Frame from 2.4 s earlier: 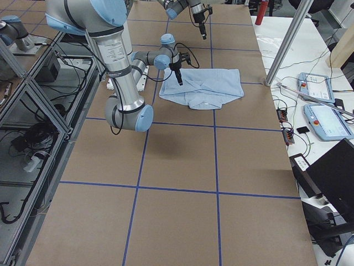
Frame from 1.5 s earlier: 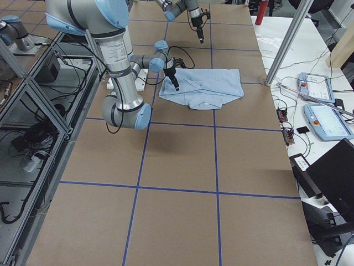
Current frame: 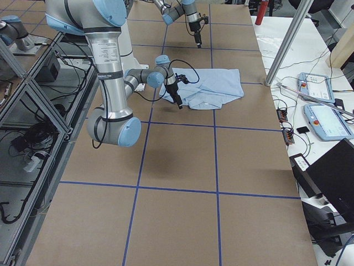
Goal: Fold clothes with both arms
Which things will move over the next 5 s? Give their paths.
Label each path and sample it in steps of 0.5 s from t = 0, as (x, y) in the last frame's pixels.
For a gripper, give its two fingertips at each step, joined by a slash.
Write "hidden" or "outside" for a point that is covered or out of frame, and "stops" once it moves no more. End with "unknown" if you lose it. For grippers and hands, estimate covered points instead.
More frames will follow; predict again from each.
robot's right gripper: (176, 103)/(181, 109) (181, 91)/(186, 97) (189, 79)/(195, 85) (193, 80)/(199, 85) (194, 82)/(200, 88) (193, 84)/(199, 89) (193, 85)/(198, 90) (196, 90)/(201, 95) (200, 101)/(206, 105) (203, 107)/(210, 112) (208, 88)/(216, 93)

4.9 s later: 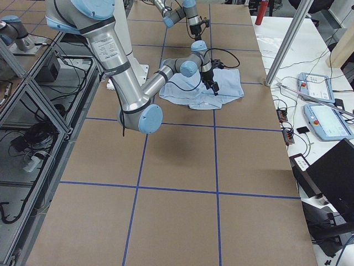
light blue shirt: (201, 87) (201, 87) (201, 87) (202, 88) (205, 93) (206, 96) stops
robot's left gripper: (201, 48)/(200, 52) (202, 48)/(201, 51) (202, 47)/(201, 51) (202, 48)/(200, 51) (201, 48)/(200, 51) (202, 48)/(201, 51) (202, 48)/(200, 51) (196, 48)/(196, 50) (195, 45)/(195, 46) (196, 43)/(196, 43) (195, 42)/(195, 42)
robot's right gripper: (208, 90)/(216, 96) (204, 81)/(211, 87) (203, 84)/(210, 89) (204, 88)/(211, 93) (210, 102)/(217, 107) (220, 112)/(229, 120) (221, 107)/(229, 117) (216, 97)/(221, 109) (207, 91)/(204, 104) (190, 91)/(182, 101) (172, 96)/(165, 106)

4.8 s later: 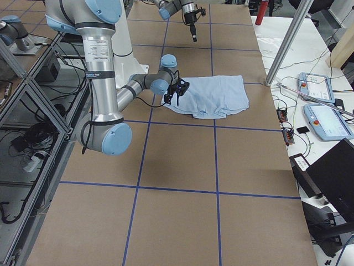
robot's left gripper: (195, 42)/(195, 42) (195, 42)/(195, 42) (195, 42)/(195, 42) (195, 42)/(195, 42) (195, 42)/(195, 42) (195, 42)/(195, 42) (195, 42)/(195, 42) (195, 42)/(195, 43) (196, 42)/(195, 43) (194, 43)/(194, 43) (181, 52)/(183, 53)
robot's right gripper: (178, 94)/(170, 104) (169, 99)/(164, 107) (170, 100)/(166, 106) (171, 102)/(167, 107) (171, 104)/(169, 106) (169, 103)/(169, 103) (167, 104)/(167, 104) (161, 107)/(161, 107) (156, 106)/(156, 107) (165, 95)/(160, 102) (176, 80)/(169, 90)

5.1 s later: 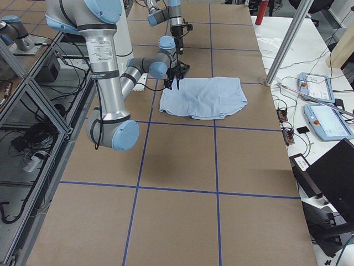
robot's left gripper: (179, 54)/(182, 54) (172, 63)/(177, 66) (171, 73)/(176, 76) (163, 76)/(168, 80) (165, 77)/(170, 80) (167, 77)/(172, 81) (167, 78)/(171, 81) (167, 79)/(171, 82) (168, 81)/(169, 81) (169, 77)/(169, 77) (168, 75)/(168, 76)
robot's right gripper: (177, 79)/(170, 89) (182, 72)/(175, 83) (183, 70)/(177, 82) (183, 70)/(177, 82) (184, 71)/(178, 82) (184, 71)/(178, 82) (184, 71)/(178, 82) (184, 71)/(178, 82) (184, 72)/(178, 83) (183, 74)/(177, 85) (175, 81)/(168, 90)

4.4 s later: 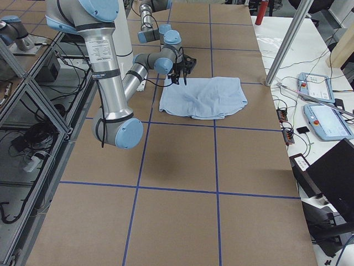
light blue shirt: (202, 98) (202, 97) (202, 97) (201, 96) (201, 96) (201, 96) (201, 96) (201, 96) (198, 94) (195, 92) (187, 89)
robot's left gripper: (169, 79)/(169, 79) (168, 76)/(168, 76) (168, 74)/(168, 74) (168, 74)/(169, 74) (169, 74)/(169, 74) (169, 74)/(169, 74) (170, 74)/(170, 74) (171, 74)/(171, 74) (170, 73)/(170, 73) (165, 61)/(165, 61) (157, 59)/(157, 59)
robot's right gripper: (184, 73)/(178, 84) (177, 78)/(170, 88) (169, 89)/(161, 98) (167, 97)/(158, 105) (166, 102)/(157, 109) (165, 104)/(157, 111) (164, 103)/(158, 109) (161, 105)/(160, 106) (161, 100)/(161, 100) (160, 92)/(160, 92) (152, 75)/(152, 76)

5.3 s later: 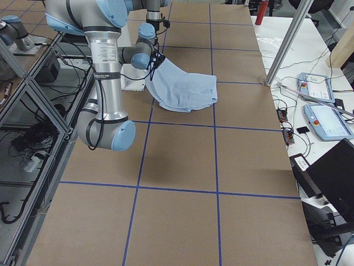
light blue shirt: (181, 88) (182, 88) (183, 88) (184, 88) (185, 88) (186, 89) (187, 89) stops
robot's left gripper: (153, 52)/(154, 53) (152, 45)/(152, 45) (173, 50)/(174, 50) (194, 60)/(194, 60) (205, 65)/(205, 65) (206, 66)/(206, 66) (207, 66)/(207, 66) (209, 60)/(214, 62) (211, 41)/(215, 44) (216, 16)/(215, 21) outside/(207, 3)
robot's right gripper: (147, 69)/(147, 69) (149, 65)/(149, 65) (170, 71)/(170, 71) (189, 82)/(189, 82) (200, 89)/(200, 89) (204, 86)/(204, 86) (206, 88)/(205, 90) (213, 82)/(207, 91) (218, 79)/(215, 90) (232, 104)/(235, 116) (224, 134)/(229, 151)

